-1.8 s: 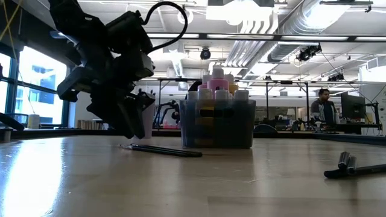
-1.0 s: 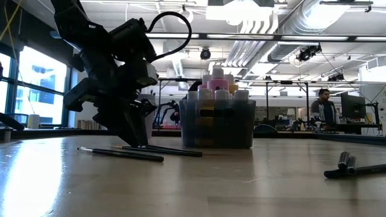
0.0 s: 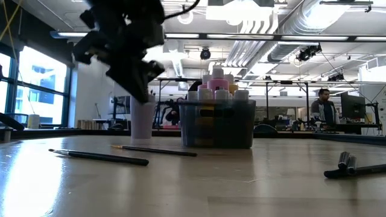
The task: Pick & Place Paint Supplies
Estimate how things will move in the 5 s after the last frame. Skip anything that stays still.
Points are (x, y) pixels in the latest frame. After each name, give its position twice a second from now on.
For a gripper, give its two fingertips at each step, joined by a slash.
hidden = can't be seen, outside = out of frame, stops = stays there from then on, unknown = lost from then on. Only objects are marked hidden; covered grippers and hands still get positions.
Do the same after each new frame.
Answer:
slim black paintbrush: (185, 102) (188, 55) (193, 34) (195, 31) (195, 28) (197, 24) (201, 20) (204, 14) (206, 8) (208, 5) hidden
robot's left gripper: (144, 104)/(144, 104) (147, 56)/(147, 56) (156, 33)/(156, 33) (159, 30)/(159, 30) (160, 25)/(160, 25) (161, 25)/(161, 25) (173, 32)/(171, 29) (149, 53)/(148, 48) (127, 71)/(127, 70) (128, 10)/(128, 10) outside
robot's right gripper: outside outside outside (205, 15)/(206, 13) (196, 34)/(200, 30) (198, 33)/(198, 32) (202, 37)/(202, 37) (223, 40)/(223, 40) (219, 18)/(219, 18) (199, 3)/(199, 4) outside

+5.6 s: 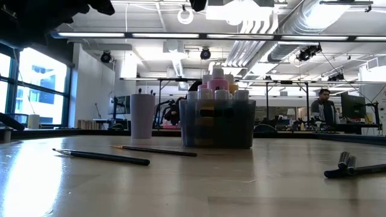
slim black paintbrush: hidden hidden hidden hidden hidden (157, 8) (157, 30) (142, 50) (139, 74) (138, 89) hidden
robot's left gripper: outside outside outside outside outside outside (151, 20)/(151, 20) (139, 41)/(139, 41) (137, 63)/(137, 63) (138, 79)/(139, 79) (145, 62)/(150, 61)
robot's right gripper: outside outside outside outside outside outside outside (238, 23)/(237, 29) (245, 18)/(244, 24) stops

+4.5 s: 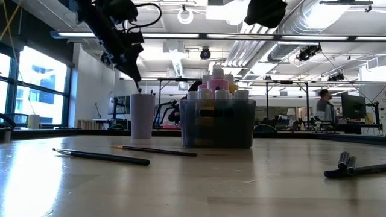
robot's left gripper: (138, 79)/(139, 79) (145, 62)/(150, 61) (139, 32)/(139, 32) (109, 55)/(109, 55) (109, 63)/(109, 63) (85, 55)/(85, 55) (48, 74)/(48, 74) (42, 121)/(39, 122) (70, 134)/(54, 135) (65, 153)/(47, 154) (61, 159)/(52, 160)
robot's right gripper: (248, 16)/(246, 22) (246, 17)/(244, 23) (248, 15)/(248, 16) (256, 32)/(256, 32) (243, 33)/(243, 34) (255, 10)/(255, 10) (237, 36)/(237, 36) (232, 40)/(232, 40) stops

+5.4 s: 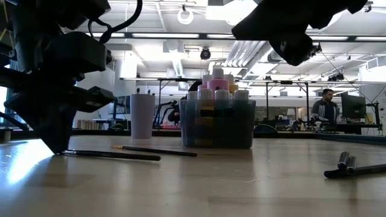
thick black paintbrush with silver ferrule: (107, 155) (116, 107) (141, 73) (154, 71) (160, 67) (163, 62) (165, 57) (165, 59) (165, 60) (166, 58) (170, 50)
robot's left gripper: (52, 155)/(51, 155) (61, 115)/(61, 115) (93, 80)/(93, 80) (114, 77)/(114, 77) (108, 75)/(108, 75) (113, 64)/(113, 64) (115, 62)/(115, 62) stops
robot's right gripper: (233, 34)/(233, 34) outside outside outside outside (175, 6)/(175, 6) (176, 48)/(177, 48) (180, 48)/(183, 37) (175, 64)/(176, 57) (178, 65)/(178, 62) (178, 64)/(178, 63)

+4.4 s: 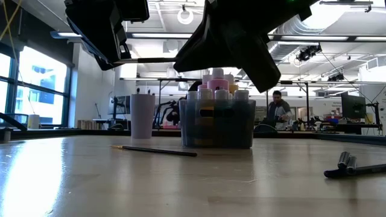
thick black paintbrush with silver ferrule: (165, 60) (169, 52) (174, 43) (187, 6) hidden hidden hidden hidden hidden hidden hidden
robot's left gripper: (115, 63)/(115, 63) (115, 63)/(115, 63) (130, 19)/(129, 18) outside outside outside outside outside outside outside outside
robot's right gripper: (178, 66)/(178, 61) (178, 64)/(178, 64) (185, 47)/(185, 47) (197, 18)/(197, 18) outside outside outside outside outside outside outside

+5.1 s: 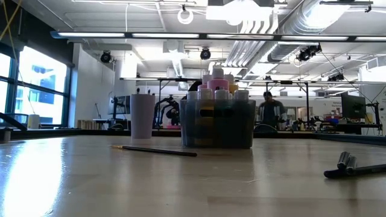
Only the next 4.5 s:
thick black paintbrush with silver ferrule: hidden hidden (151, 21) (143, 60) (141, 79) hidden hidden hidden hidden hidden
robot's left gripper: outside outside (154, 11)/(155, 11) (146, 54)/(146, 54) (144, 71)/(144, 71) (146, 85)/(149, 85) (145, 59)/(149, 58) (120, 30)/(120, 30) (93, 39)/(93, 39) (78, 42)/(78, 42)
robot's right gripper: outside outside outside outside outside outside outside outside outside outside/(194, 0)

